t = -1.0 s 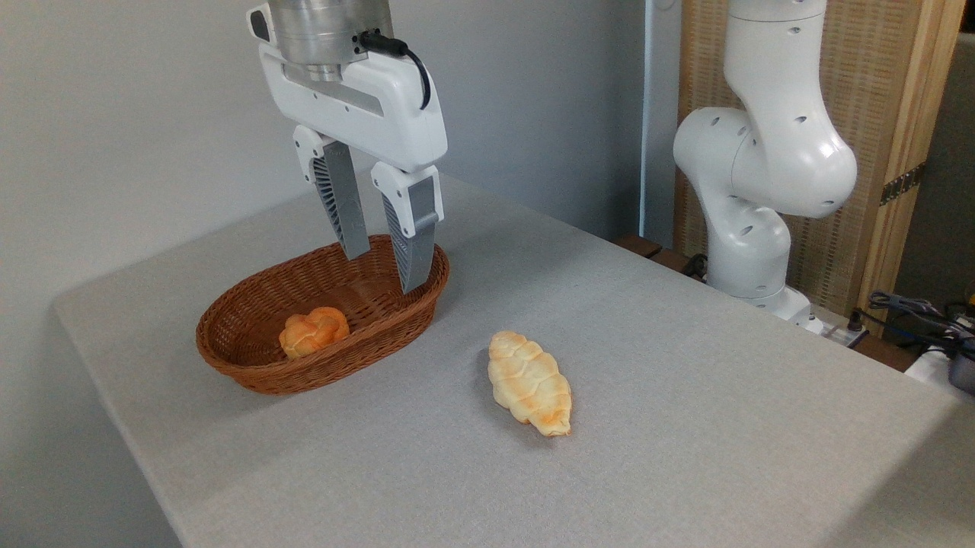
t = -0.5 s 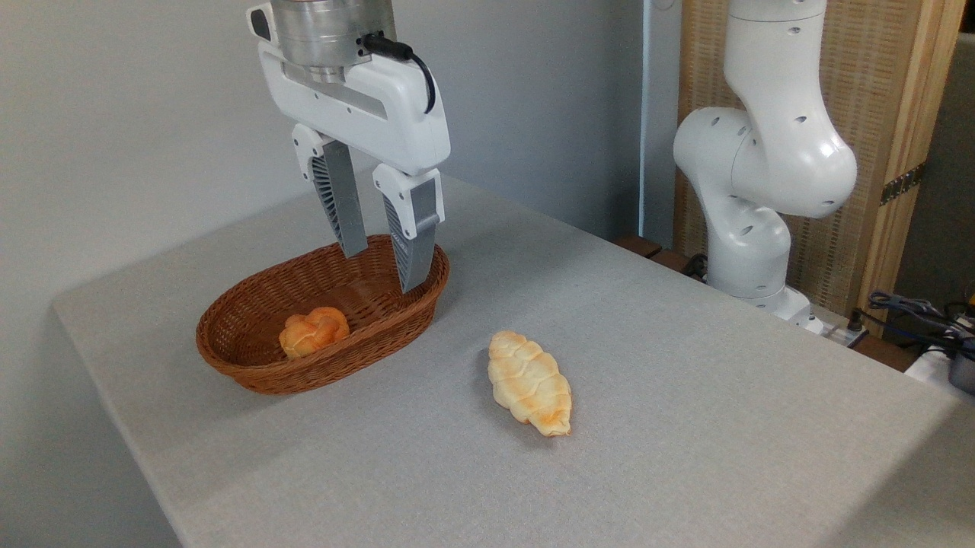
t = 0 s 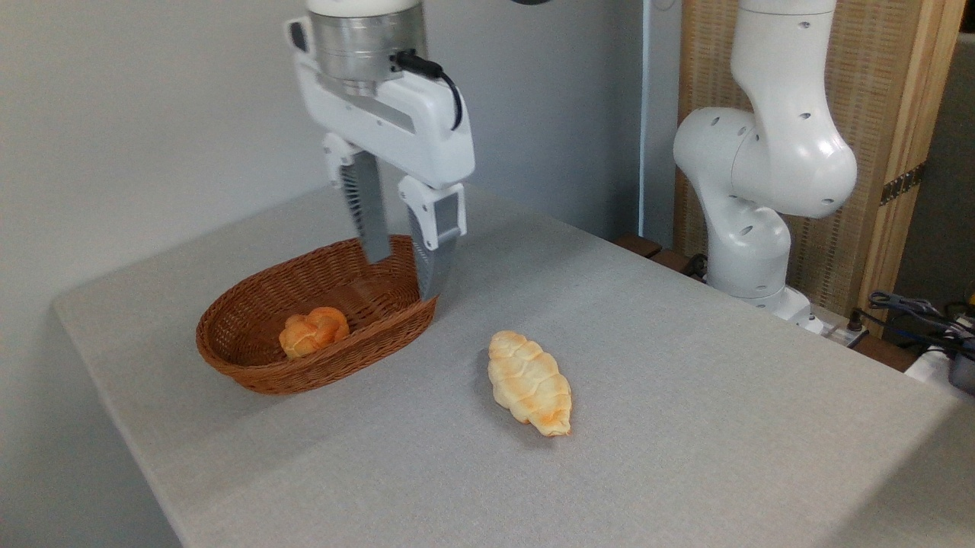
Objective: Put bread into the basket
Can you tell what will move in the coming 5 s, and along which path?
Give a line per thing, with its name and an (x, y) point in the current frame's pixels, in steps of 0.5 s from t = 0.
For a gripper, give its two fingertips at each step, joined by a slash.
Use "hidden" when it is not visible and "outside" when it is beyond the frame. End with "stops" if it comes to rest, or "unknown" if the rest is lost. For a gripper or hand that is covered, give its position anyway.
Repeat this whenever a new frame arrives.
long braided bread: (530, 384) (530, 384) (530, 384) (531, 383) (535, 380) (536, 379) (536, 379) (538, 378) (484, 321) (431, 265) (381, 233)
robot gripper: (428, 300)/(376, 260) (469, 328)/(484, 276) (494, 380)/(534, 327) (503, 401)/(545, 351) (509, 407)/(552, 360) (510, 408)/(553, 362) (513, 397)/(545, 365) (515, 393)/(545, 364) (465, 332)/(489, 307) (415, 272)/(432, 250) (374, 239)/(378, 221)

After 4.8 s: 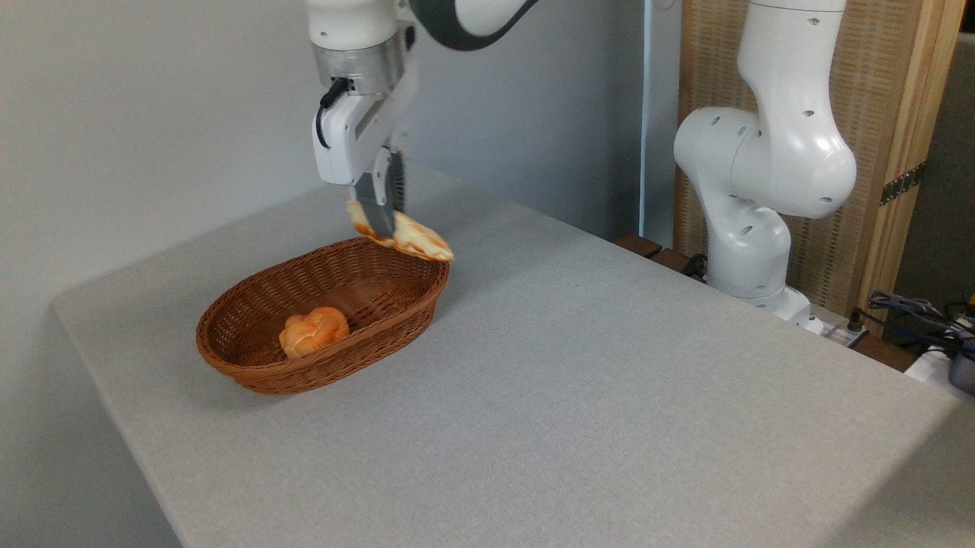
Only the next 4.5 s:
long braided bread: (399, 231) (355, 236) (328, 279) stops
robot gripper: (385, 236)/(398, 216) (356, 244)/(349, 228) (332, 248)/(314, 233) (334, 260)/(297, 228) (360, 284)/(317, 253) (385, 298)/(337, 268) (405, 273)/(354, 243) (415, 264)/(361, 232) (401, 277)/(344, 243) (396, 281)/(339, 246)

